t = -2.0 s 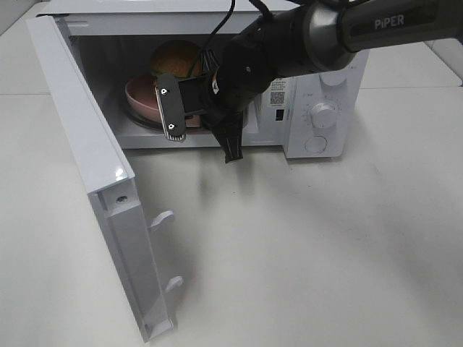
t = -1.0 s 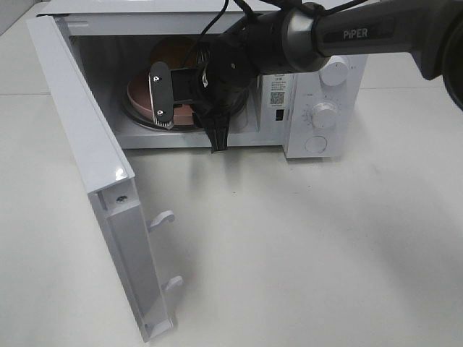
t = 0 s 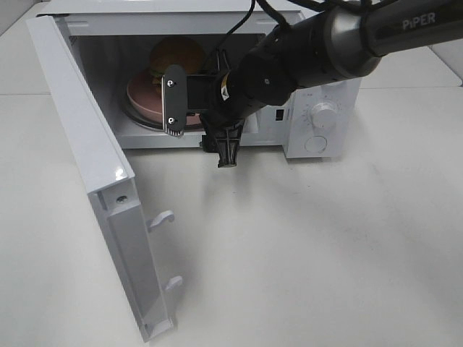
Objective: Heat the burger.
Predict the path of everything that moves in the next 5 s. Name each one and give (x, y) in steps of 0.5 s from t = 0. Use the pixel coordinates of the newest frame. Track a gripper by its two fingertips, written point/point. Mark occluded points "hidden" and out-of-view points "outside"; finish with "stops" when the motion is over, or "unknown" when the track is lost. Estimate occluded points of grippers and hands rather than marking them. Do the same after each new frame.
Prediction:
right gripper: (205, 94)/(206, 145) (229, 93)/(226, 143) (253, 91)/(245, 141) (303, 99)/(292, 148) (395, 122)/(379, 168) (449, 136)/(432, 181) outside outside outside outside outside

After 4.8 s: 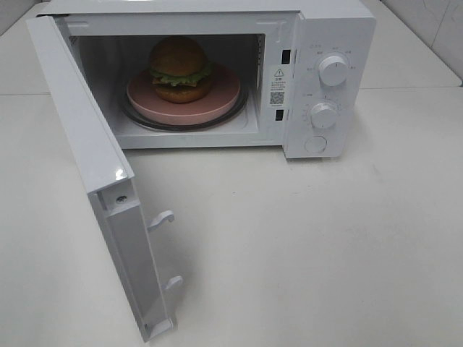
white microwave door: (100, 172) (100, 172) (100, 172) (100, 172) (100, 172) (100, 172) (100, 172) (100, 172) (100, 172) (108, 168) (155, 134)
left gripper: outside outside outside outside outside outside outside outside (30, 117)/(33, 124) (50, 116)/(53, 123) (94, 107)/(97, 112)

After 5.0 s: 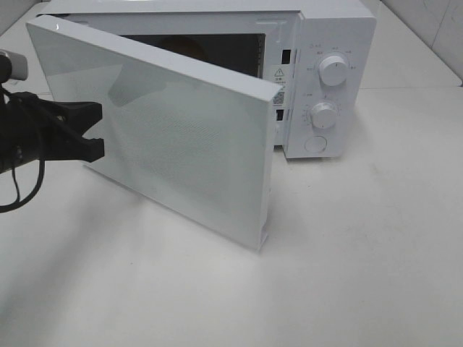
white microwave door: (159, 130) (167, 111) (174, 93) stops
left gripper: (98, 106)/(101, 111) (126, 88)/(129, 93) (155, 71)/(159, 76) (204, 75)/(208, 80) (231, 66)/(234, 70) (251, 65)/(255, 70) (263, 114)/(270, 121) (274, 163)/(286, 172) (146, 123)/(158, 130) outside outside

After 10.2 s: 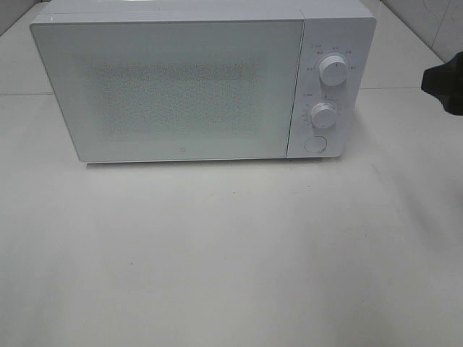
right gripper: (427, 74)/(423, 83) (401, 66)/(393, 73) (419, 84)/(395, 84) (406, 95)/(377, 90) (395, 119)/(357, 115) (381, 131)/(338, 128) (363, 126)/(320, 124) (346, 120)/(302, 120) (338, 117)/(300, 118) (336, 116)/(307, 116) (335, 117)/(311, 115)

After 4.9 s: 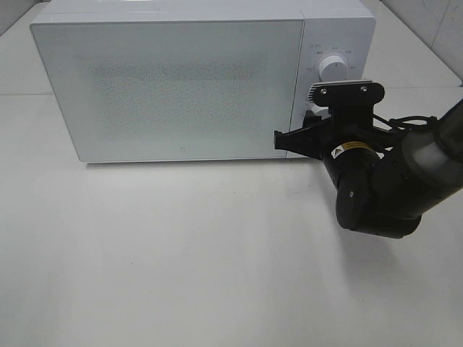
right gripper: (336, 116)/(310, 116) (333, 121)/(312, 110) (326, 128)/(319, 104) (323, 128)/(322, 103) (324, 129)/(325, 102) (334, 135)/(339, 97) (337, 141)/(342, 92) (344, 113)/(340, 47) (338, 101)/(330, 60) (332, 90)/(320, 73) (326, 78)/(310, 87)

